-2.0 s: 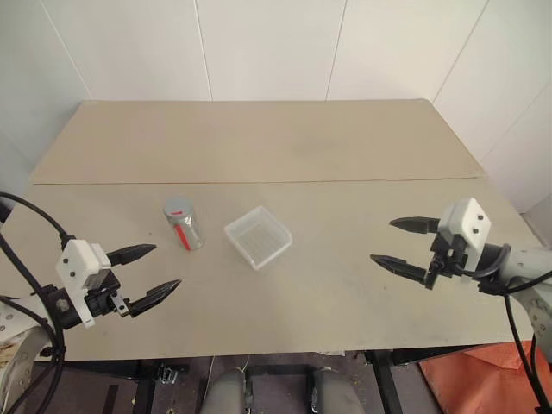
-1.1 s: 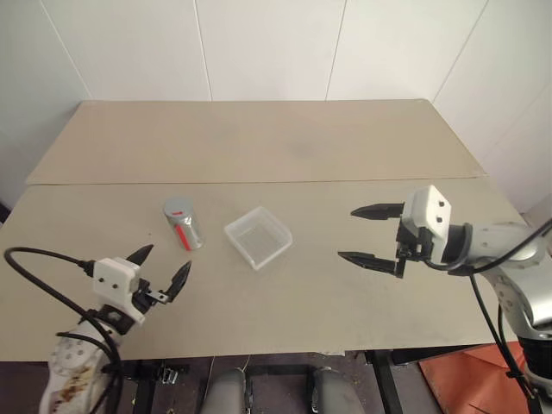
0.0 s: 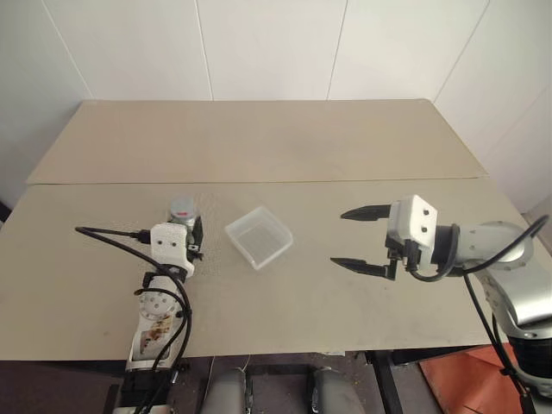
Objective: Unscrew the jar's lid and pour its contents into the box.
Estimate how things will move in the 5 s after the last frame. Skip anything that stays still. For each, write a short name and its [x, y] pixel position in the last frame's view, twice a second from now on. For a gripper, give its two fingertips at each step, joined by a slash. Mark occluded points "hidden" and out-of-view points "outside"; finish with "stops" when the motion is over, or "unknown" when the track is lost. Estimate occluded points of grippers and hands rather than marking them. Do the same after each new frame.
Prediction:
silver jar with red stripe: [187, 226] [180, 206] [242, 210] [248, 212] [249, 216] [251, 220] [251, 213] [244, 212] [239, 214] [253, 210] [251, 211]
grey lid with red mark: [182, 208] [176, 185] [239, 181] [244, 186] [245, 190] [248, 194] [249, 187] [242, 186] [237, 187] [251, 184] [249, 185]
left gripper: [172, 217]/[200, 216] [172, 193]/[200, 205] [250, 195]/[260, 215] [256, 199]/[264, 218] [257, 201]/[266, 223] [259, 205]/[268, 229] [259, 200]/[267, 221] [251, 197]/[260, 220] [247, 198]/[256, 221] [260, 196]/[269, 219] [259, 196]/[267, 218]
right gripper: [340, 216]/[329, 259] [296, 191]/[285, 240] [245, 153]/[228, 195] [240, 163]/[227, 199] [229, 172]/[233, 207] [229, 169]/[236, 212] [237, 153]/[223, 198] [271, 144]/[249, 179] [306, 134]/[281, 166] [245, 145]/[224, 188] [242, 146]/[220, 186]

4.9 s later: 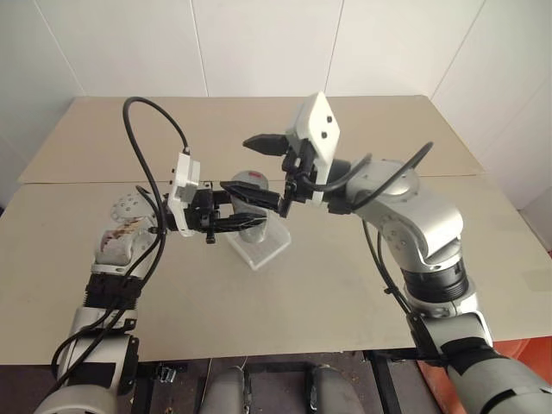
silver jar with red stripe: [251, 211] [249, 210] [248, 208] [248, 210] [248, 211] [248, 209] [240, 207] [219, 194] [224, 168] [244, 175] [243, 163]
grey lid with red mark: [249, 185] [248, 185] [246, 182] [246, 185] [247, 186] [247, 182] [286, 166] [325, 229] [335, 242] stops
left gripper: [259, 197]/[267, 218] [258, 196]/[266, 218] [256, 194]/[264, 216] [257, 196]/[265, 219] [257, 197]/[266, 221] [257, 195]/[266, 217] [248, 195]/[257, 217] [223, 182]/[237, 201] [228, 163]/[239, 163] [250, 178]/[258, 173] [248, 166]/[257, 159]
right gripper: [242, 143]/[220, 184] [241, 156]/[219, 197] [261, 160]/[241, 201] [265, 173]/[249, 217] [249, 167]/[229, 208] [242, 164]/[224, 194] [282, 154]/[265, 169] [325, 217]/[307, 227] [330, 211]/[313, 235] [317, 202]/[303, 237] [308, 206]/[295, 243]

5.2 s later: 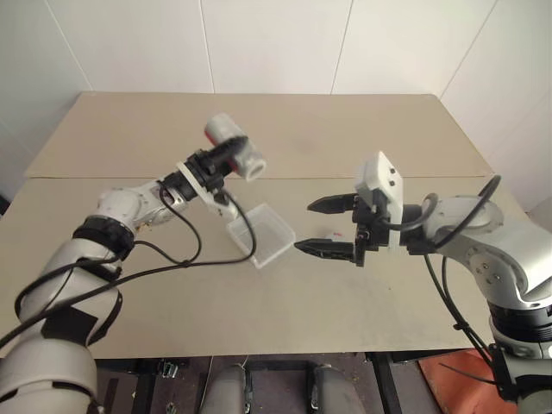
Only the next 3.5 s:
silver jar with red stripe: [235, 148] [210, 145] [216, 154] [245, 173] [215, 163] [203, 201] [208, 212] [208, 212]
left gripper: [239, 148]/[248, 138] [204, 138]/[222, 133] [214, 152]/[228, 139] [251, 175]/[262, 171] [206, 155]/[227, 149] [191, 195]/[217, 198] [188, 217]/[218, 228] [177, 225]/[210, 244]
right gripper: [307, 208]/[293, 245] [315, 199]/[298, 232] [319, 192]/[301, 224] [317, 186]/[298, 220] [317, 185]/[297, 218] [311, 189]/[292, 217] [314, 195]/[296, 224] [322, 202]/[304, 234]

